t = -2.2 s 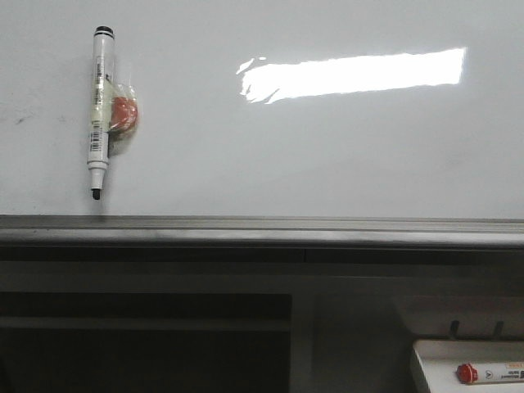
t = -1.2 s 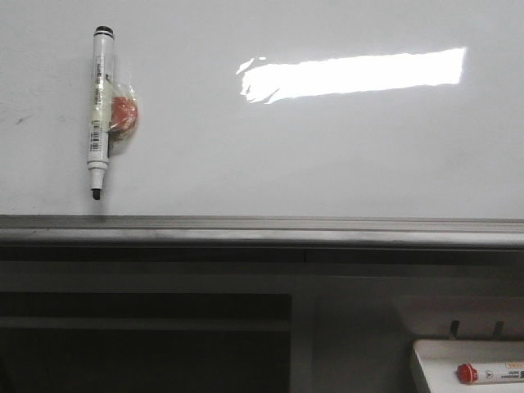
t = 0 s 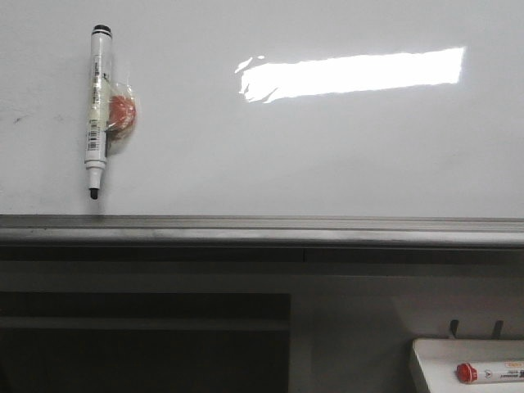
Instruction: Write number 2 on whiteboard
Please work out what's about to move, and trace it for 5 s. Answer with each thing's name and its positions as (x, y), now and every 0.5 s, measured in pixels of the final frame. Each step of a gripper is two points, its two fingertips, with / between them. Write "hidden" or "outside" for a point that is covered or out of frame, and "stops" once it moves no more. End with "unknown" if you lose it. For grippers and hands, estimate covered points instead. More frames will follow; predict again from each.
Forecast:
black-tipped white marker with taped red magnet: (103, 111) (103, 111) (103, 111) (103, 110) (112, 97) (133, 70) (154, 44) (152, 34) (133, 19) (115, 5) (143, 22)
black robot gripper: outside outside outside (100, 106)/(61, 89) (110, 141)/(93, 71) (114, 121)/(99, 70) (119, 101)/(105, 70) (120, 98)/(106, 71) outside outside outside

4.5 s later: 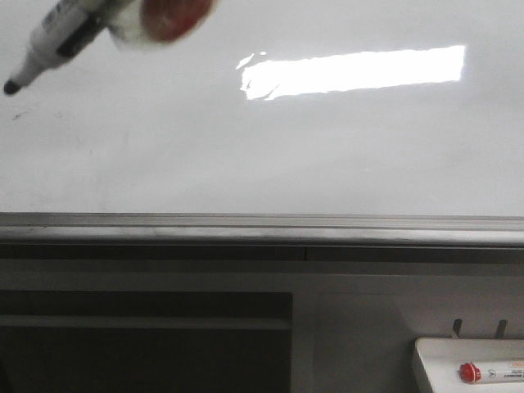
black-tipped white marker with taped red magnet: (115, 5) (144, 23) (173, 40) (220, 38) (278, 23) (318, 23) (300, 81) (347, 98) (394, 115) hidden hidden
black robot gripper: outside outside (166, 23)/(196, 20) outside outside outside (292, 53)/(324, 55) (339, 70)/(372, 72) (387, 87)/(420, 89) outside outside

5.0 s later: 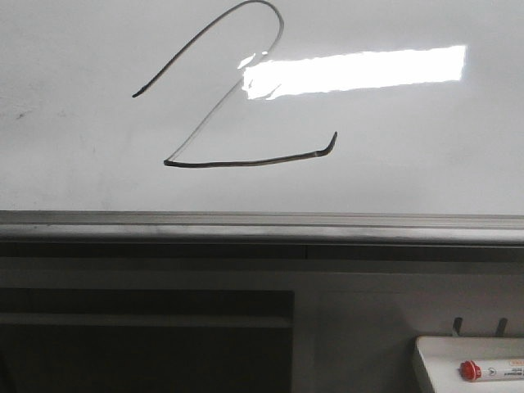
black-tipped white marker with taped red magnet: hidden hidden hidden hidden hidden (23, 2) (54, 13) (81, 39) (78, 50) (72, 56) (70, 56)
black robot gripper: outside outside outside outside outside (48, 10)/(17, 6) (74, 21)/(43, 25) (99, 68)/(70, 71) (106, 71)/(63, 81) (79, 63)/(16, 83) outside

